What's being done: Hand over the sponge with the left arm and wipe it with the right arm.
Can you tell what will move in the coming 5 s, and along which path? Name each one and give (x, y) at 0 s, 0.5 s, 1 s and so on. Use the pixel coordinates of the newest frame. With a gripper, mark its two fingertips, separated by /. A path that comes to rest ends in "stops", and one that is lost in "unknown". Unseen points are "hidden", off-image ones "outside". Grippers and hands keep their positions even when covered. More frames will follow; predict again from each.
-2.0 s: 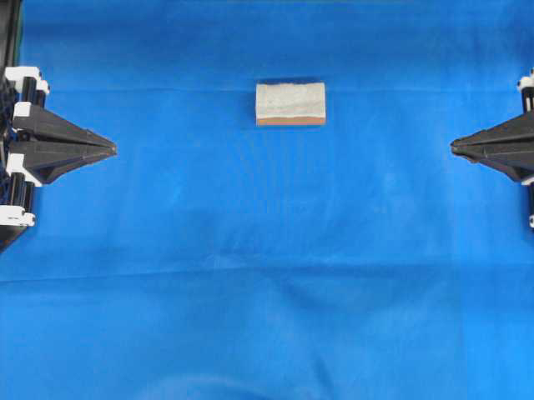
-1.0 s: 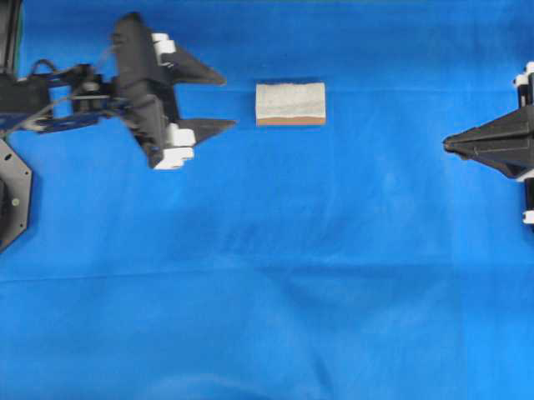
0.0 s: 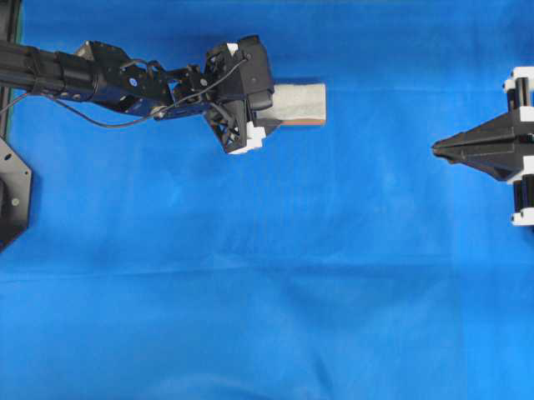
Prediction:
grey and orange sponge: (290, 104) (292, 106) (295, 116) (299, 193) (295, 199) (295, 199) (294, 197) stops
robot's left gripper: (277, 78)/(287, 128) (277, 86)/(285, 124) (283, 109)/(287, 130) (287, 179)/(288, 203) (283, 186)/(284, 210) (283, 186)/(284, 210) (283, 186)/(284, 210) (282, 183)/(284, 207) (283, 186)/(283, 205) (272, 158)/(272, 218) (206, 145)/(203, 208)
robot's right gripper: (442, 159)/(441, 140) (440, 160)/(439, 141) (438, 156)/(437, 137) (426, 154)/(425, 135) (406, 161)/(405, 142) (358, 217)/(351, 146) (313, 225)/(308, 160) (301, 226)/(299, 165) (301, 206)/(300, 182) (308, 204)/(307, 179) (315, 203)/(314, 178)

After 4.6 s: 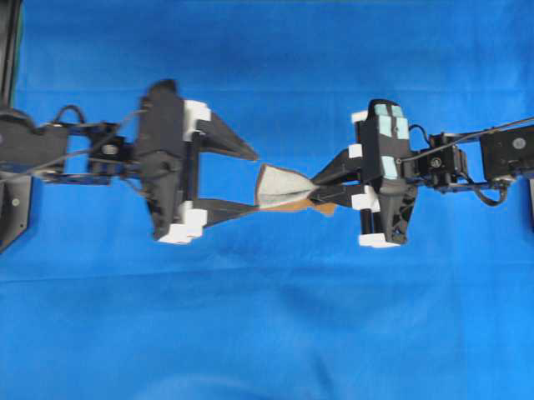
grey and orange sponge: (294, 190) (294, 195) (294, 199) (297, 166) (300, 133) (298, 137) (293, 207) (294, 166) (298, 131) (290, 199) (290, 203)
robot's left gripper: (259, 152)/(259, 214) (201, 144)/(197, 208) stops
robot's right gripper: (311, 204)/(310, 179) (315, 203)/(314, 178) (309, 213)/(308, 190) (305, 214)/(305, 193) (311, 137)/(316, 118) (305, 165)/(308, 145) (305, 241)/(305, 220) (306, 160)/(310, 141) (309, 136)/(314, 116) (304, 239)/(303, 217) (303, 221)/(303, 199)

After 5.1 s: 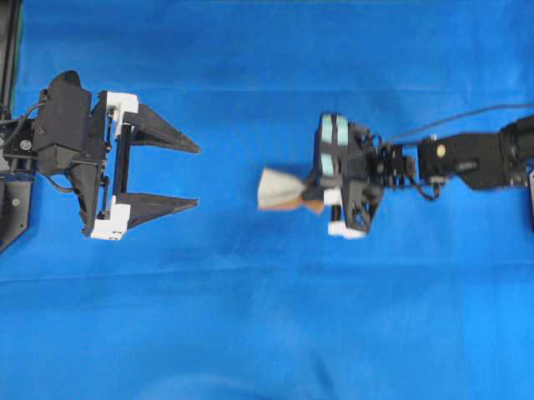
grey and orange sponge: (290, 191) (291, 181) (292, 174) stops
robot's left gripper: (198, 144)/(194, 207) (198, 144)/(194, 207) (198, 144)/(194, 208) (198, 144)/(195, 208) (198, 144)/(195, 208) (198, 144)/(195, 208) (198, 144)/(195, 208) (152, 133)/(145, 199) (82, 132)/(71, 199) (79, 149)/(68, 209) unknown
robot's right gripper: (302, 201)/(303, 181) (304, 182)/(305, 161) (301, 197)/(305, 146) (301, 197)/(305, 144) (310, 194)/(311, 134) (330, 187)/(331, 120) (330, 187)/(330, 120) (378, 179)/(379, 109) (464, 177)/(466, 108) (469, 199)/(467, 139) unknown

